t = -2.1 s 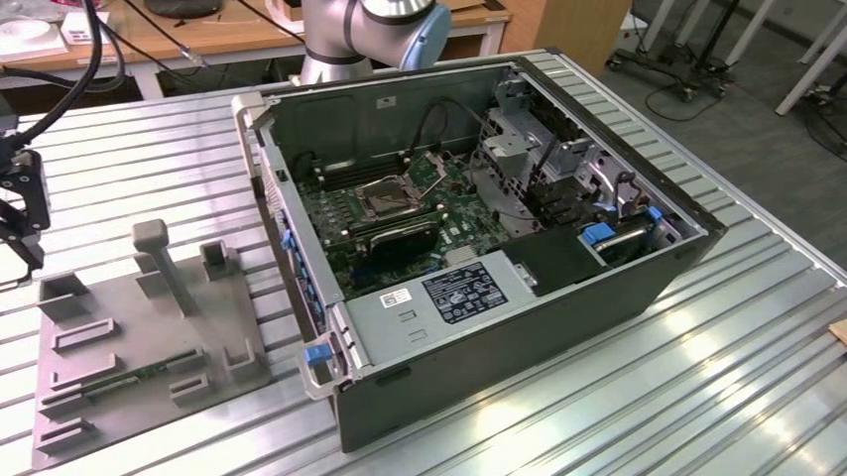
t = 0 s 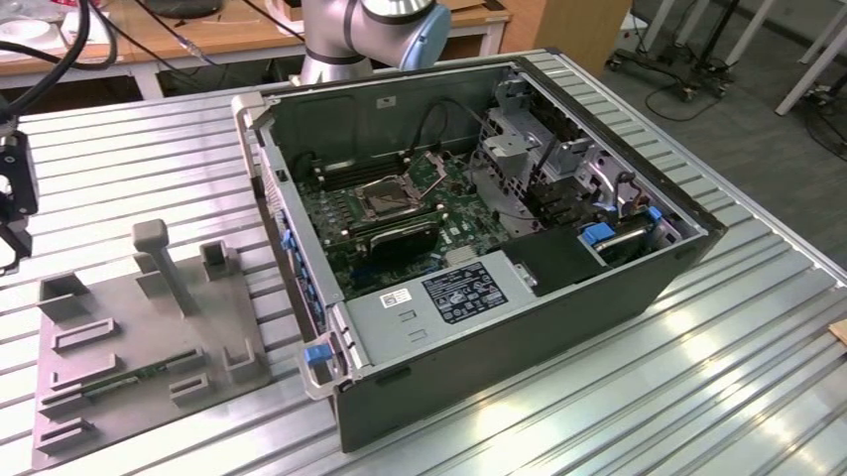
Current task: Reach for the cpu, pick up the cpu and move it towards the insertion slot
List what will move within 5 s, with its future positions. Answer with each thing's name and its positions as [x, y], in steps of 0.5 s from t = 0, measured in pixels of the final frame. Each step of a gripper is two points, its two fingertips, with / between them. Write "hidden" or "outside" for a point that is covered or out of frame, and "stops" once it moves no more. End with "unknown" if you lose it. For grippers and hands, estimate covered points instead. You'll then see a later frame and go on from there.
square silver CPU chip: [1, 259] [1, 257] [0, 255] [1, 254] [1, 254] [1, 253] [4, 251] [7, 249] [9, 247] stops
gripper: [48, 276]/outside [43, 271]/outside [43, 270]/outside [46, 270]/outside [48, 269]/outside [49, 269]/outside [54, 267]/outside [62, 265]/outside [66, 264]/[4, 281] stops

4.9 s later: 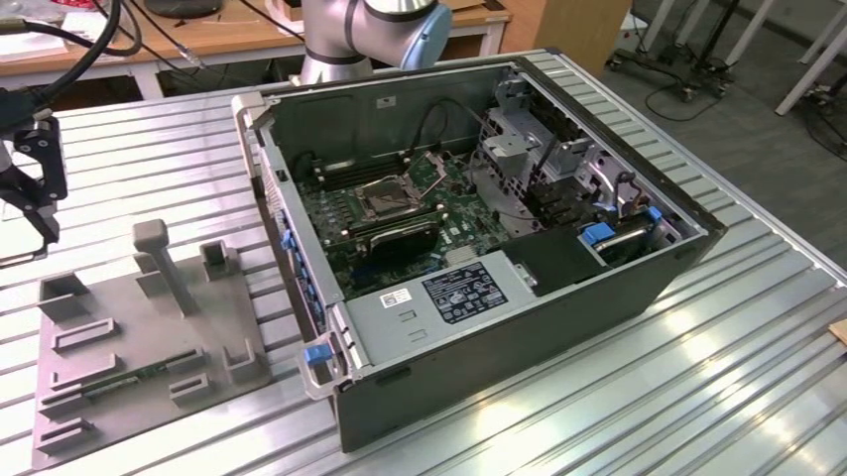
square silver CPU chip: [13, 245] [14, 245] [16, 245] [16, 244] [16, 243] [15, 241] [16, 240] [19, 239] [25, 238] [32, 237] [38, 236]
gripper: [72, 262]/[10, 280] [73, 261]/[11, 279] [75, 261]/[13, 278] [76, 260]/[14, 278] [75, 260]/[13, 277] [74, 258]/[12, 276] [74, 258]/[12, 275] [78, 257]/[16, 274] [84, 255]/[23, 272] [91, 254]/[30, 271] [96, 252]/[36, 269]

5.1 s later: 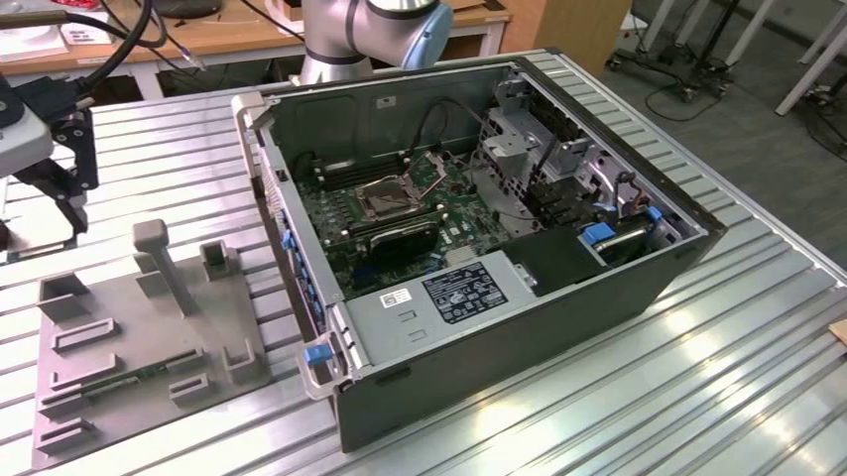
square silver CPU chip: [40, 235] [44, 234] [50, 233] [56, 231] [61, 230] [64, 230] [66, 230] [68, 230] [69, 230] stops
gripper: [97, 252]/[37, 269] [102, 251]/[42, 267] [107, 249]/[47, 266] [112, 248]/[53, 264] [116, 247]/[58, 263] [120, 246]/[61, 262] [121, 245]/[63, 262] [122, 245]/[63, 261] stops

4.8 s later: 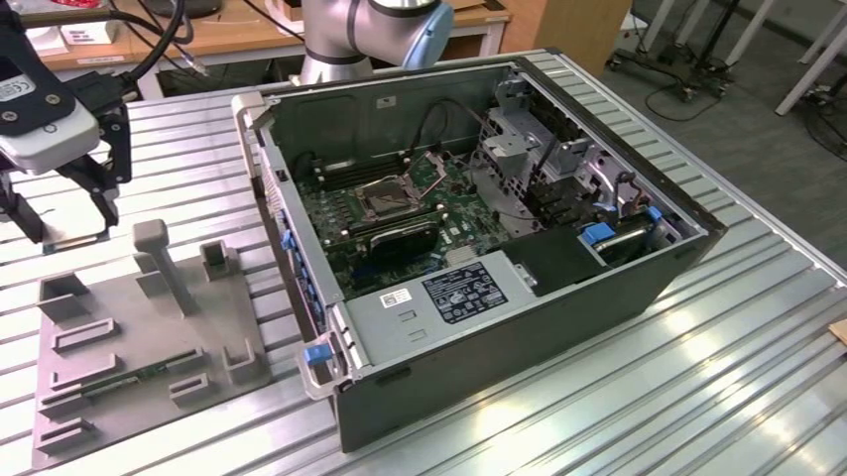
square silver CPU chip: [73, 229] [78, 227] [82, 226] [86, 226] [90, 224] [97, 223] [105, 221] [119, 219] [133, 216] [145, 213] [156, 209]
gripper: [126, 244]/[68, 260] [130, 243]/[72, 259] [134, 242]/[76, 258] [137, 241]/[80, 257] [141, 240]/[84, 256] [147, 238]/[91, 254] [155, 236]/[99, 252] [165, 233]/[110, 249] [177, 230]/[124, 245] [189, 227]/[136, 242] [198, 224]/[145, 239]

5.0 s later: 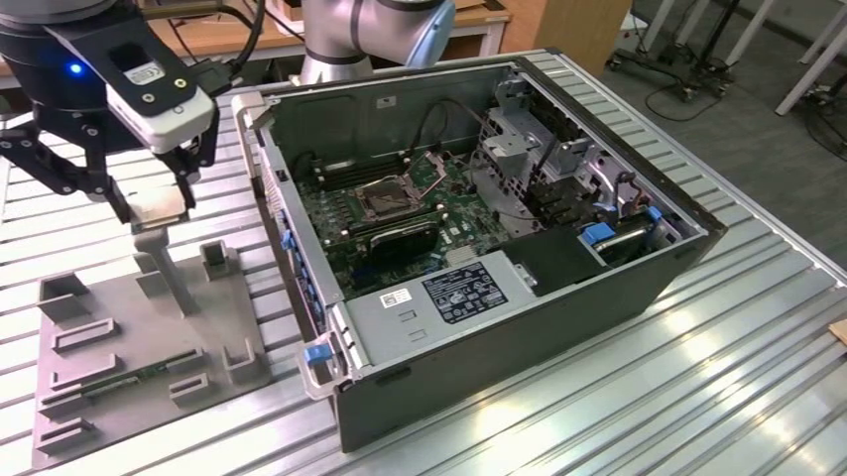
square silver CPU chip: [156, 209] [165, 207] [173, 206] [179, 204] [185, 203] [190, 202] [195, 200] [197, 200] [197, 199] [197, 197] [206, 196]
gripper: [198, 224]/[145, 239] [206, 222]/[154, 237] [213, 220]/[162, 235] [219, 219]/[168, 233] [223, 218]/[173, 232] [228, 216]/[178, 230] [232, 215]/[183, 229] [234, 215]/[185, 228] stops

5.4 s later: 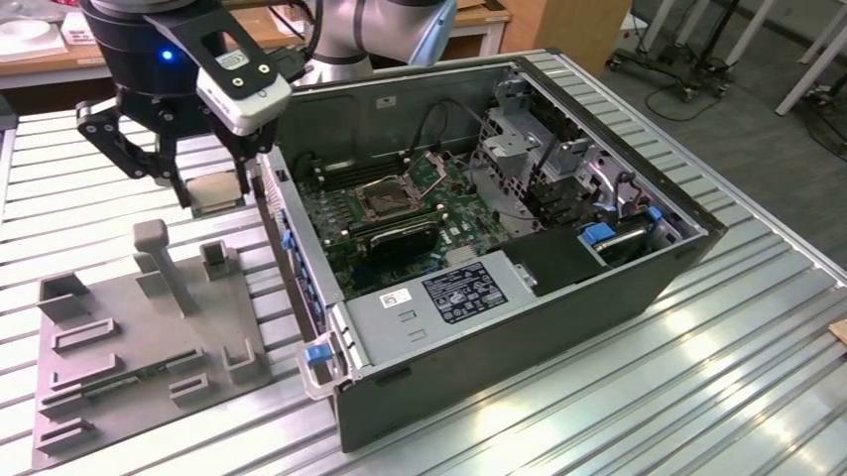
square silver CPU chip: [214, 194] [228, 190] [241, 188] [253, 185] [262, 182] [271, 180] [277, 179] [283, 178] [290, 176] [296, 175] [302, 174]
gripper: [248, 209]/[200, 222] [262, 205]/[214, 219] [273, 202]/[227, 215] [284, 200]/[238, 212] [292, 197]/[248, 210] [300, 195]/[255, 208] [306, 194]/[262, 206] [312, 192]/[268, 204] [318, 191]/[275, 202] [323, 189]/[281, 201] [328, 188]/[286, 199]

